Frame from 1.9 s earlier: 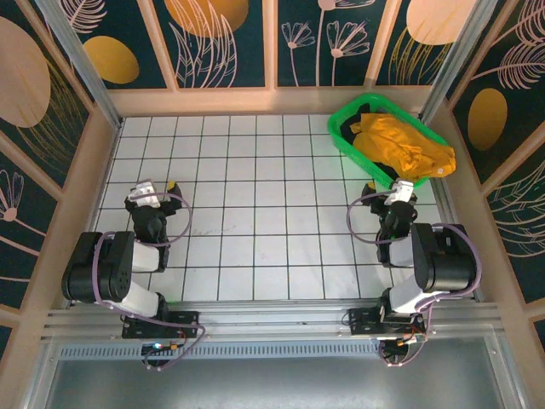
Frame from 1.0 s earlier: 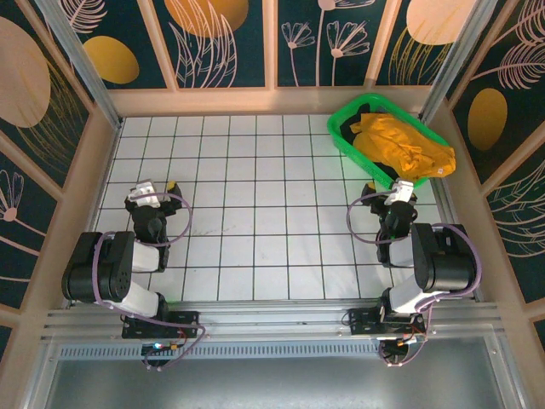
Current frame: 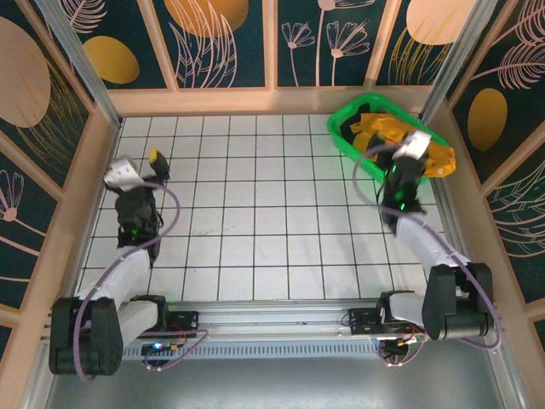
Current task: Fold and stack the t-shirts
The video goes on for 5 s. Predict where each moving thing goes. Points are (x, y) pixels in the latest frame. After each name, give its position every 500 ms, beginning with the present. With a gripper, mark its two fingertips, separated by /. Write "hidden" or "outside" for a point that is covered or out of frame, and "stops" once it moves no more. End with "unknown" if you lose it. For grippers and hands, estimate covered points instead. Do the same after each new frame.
orange t-shirt: (401, 147) (401, 147) (401, 147) (377, 150) (317, 155) (256, 161) (245, 172) (233, 182) (247, 177) (325, 154) (263, 194)
robot's left gripper: (105, 170)/(137, 153) (147, 111)/(174, 95) (215, 125)/(230, 120) (217, 119)/(230, 115) (207, 116)/(221, 111) (162, 122)/(182, 112) (230, 171)/(248, 173) (267, 187)/(284, 195) (290, 167)/(291, 168) (279, 110)/(280, 110) (185, 172)/(186, 172)
robot's right gripper: (381, 133)/(414, 142) (400, 100)/(423, 114) (385, 137)/(395, 141) (406, 115)/(406, 115) (412, 6)/(412, 6) (231, 118)/(251, 114) (303, 141)/(318, 145) (349, 146)/(362, 155) (351, 151)/(364, 160) (357, 146)/(370, 156) (316, 177)/(331, 184)

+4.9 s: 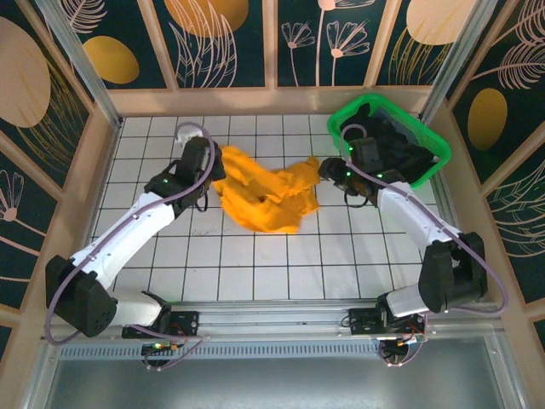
orange t-shirt: (264, 193) (259, 198) (258, 199) (259, 199) (260, 165) (246, 151) (242, 165) (242, 185) (241, 200) stops
robot's left gripper: (195, 155)/(196, 155) (178, 183)/(178, 183) (178, 183)/(178, 182) (178, 174)/(179, 174) (175, 147)/(176, 147) (138, 135)/(139, 135) (133, 155)/(134, 154) (138, 179)/(153, 171) (149, 224)/(162, 214) (162, 233)/(171, 226) (153, 215)/(153, 215)
robot's right gripper: (321, 168)/(336, 175) (309, 176)/(324, 183) (305, 164)/(318, 173) (316, 173)/(316, 173) (324, 123)/(324, 123) (339, 92)/(339, 93) (340, 137)/(340, 138) (323, 156)/(323, 157) (320, 148)/(332, 154) (312, 159)/(326, 164) (338, 188)/(350, 194)

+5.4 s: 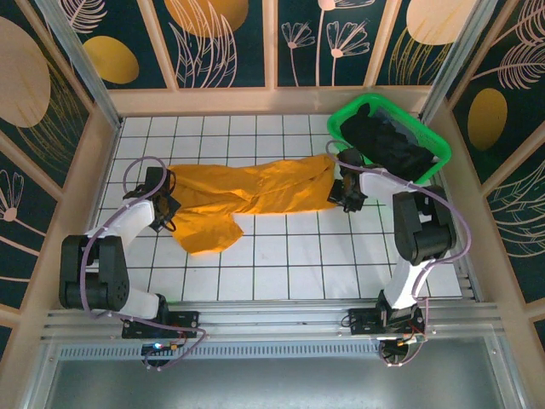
orange t-shirt: (238, 197) (244, 198) (250, 199) (255, 199) (258, 203) (261, 206) stops
robot's left gripper: (152, 214)/(152, 214) (152, 211)/(152, 211) (150, 184)/(151, 184) (145, 194)/(145, 193) (146, 204)/(147, 204) (147, 203)/(148, 203) (147, 203)/(148, 202) stops
robot's right gripper: (331, 199)/(343, 203) (336, 194)/(337, 194) (337, 161)/(337, 161) (337, 215)/(340, 216) (343, 202)/(344, 202) (339, 182)/(341, 183) (342, 172)/(346, 174) (345, 199)/(349, 206) (342, 205)/(345, 212) (343, 206)/(345, 211) (344, 210)/(346, 215)

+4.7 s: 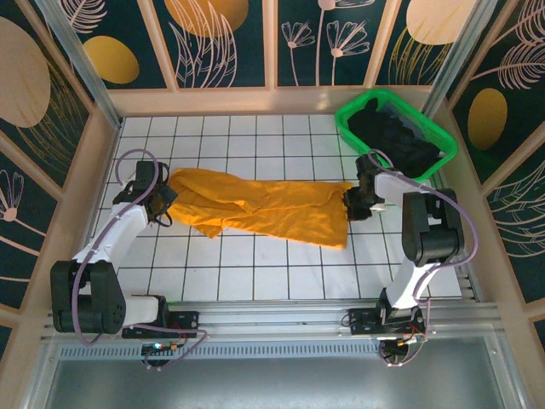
orange t-shirt: (261, 207) (261, 207) (261, 207) (261, 207) (261, 207) (262, 206) (263, 193) (257, 149) (234, 145) (234, 133) (228, 110)
robot's left gripper: (150, 200)/(150, 200) (150, 199)/(151, 199) (150, 199)/(151, 199) (150, 199)/(151, 199) (150, 199)/(151, 199) (151, 199)/(152, 199) (154, 195)/(154, 194) (123, 115)/(123, 115) (44, 96)/(44, 95) (106, 87)/(107, 86) (60, 59)/(60, 58)
robot's right gripper: (343, 209)/(345, 214) (343, 210)/(345, 215) (342, 214)/(344, 220) (342, 208)/(343, 213) (343, 211)/(343, 214) (346, 202)/(346, 202) (351, 177)/(351, 177) (366, 87)/(366, 87) (409, 68)/(410, 68) (355, 62)/(355, 62) (369, 60)/(369, 60)

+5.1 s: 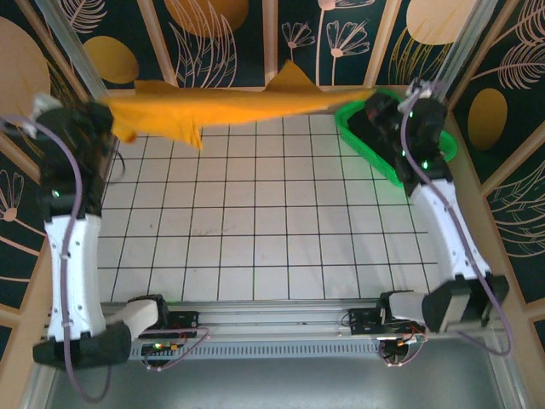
orange t-shirt: (226, 106) (231, 134) (237, 162) (239, 176) (239, 176) (239, 177) (239, 178) (238, 178) (238, 183) (240, 190) (243, 185)
robot's left gripper: (81, 108)/(81, 107) (139, 217)/(148, 203) (151, 228)/(158, 220) (165, 236)/(173, 229) (177, 265)/(189, 259) (174, 252)/(175, 251) (164, 249)/(165, 249) (161, 252)/(162, 252) (157, 256)/(158, 256) (156, 264)/(156, 263) (160, 217)/(160, 217)
robot's right gripper: (368, 92)/(368, 92) (347, 196)/(357, 207) (338, 195)/(348, 201) (336, 196)/(347, 202) (334, 196)/(345, 202) (339, 201)/(350, 208) (342, 209)/(350, 214) (340, 214)/(347, 218) (345, 219)/(345, 219) (348, 238)/(348, 238) (344, 211)/(344, 211)

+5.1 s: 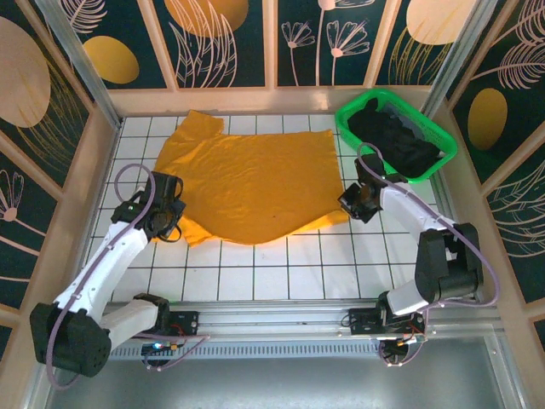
orange t-shirt: (244, 183) (244, 175) (244, 172) (244, 170) (244, 170) (244, 170) (244, 170) (244, 170) (243, 170) (243, 170) (246, 191)
robot's left gripper: (159, 211)/(160, 210) (153, 184)/(154, 183) (155, 173)/(155, 173) (160, 161)/(161, 161) (165, 160)/(166, 160) (167, 155)/(171, 155) (134, 181)/(149, 175) (133, 225)/(145, 215) (140, 215)/(141, 214) (134, 211)/(135, 211) (138, 240)/(138, 240)
robot's right gripper: (343, 207)/(344, 208) (344, 191)/(345, 191) (343, 184)/(343, 184) (340, 180)/(340, 180) (339, 181)/(339, 181) (339, 175)/(339, 176) (342, 170)/(353, 178) (337, 198)/(349, 206) (338, 202)/(349, 208) (344, 203)/(344, 203) (350, 225)/(350, 225)

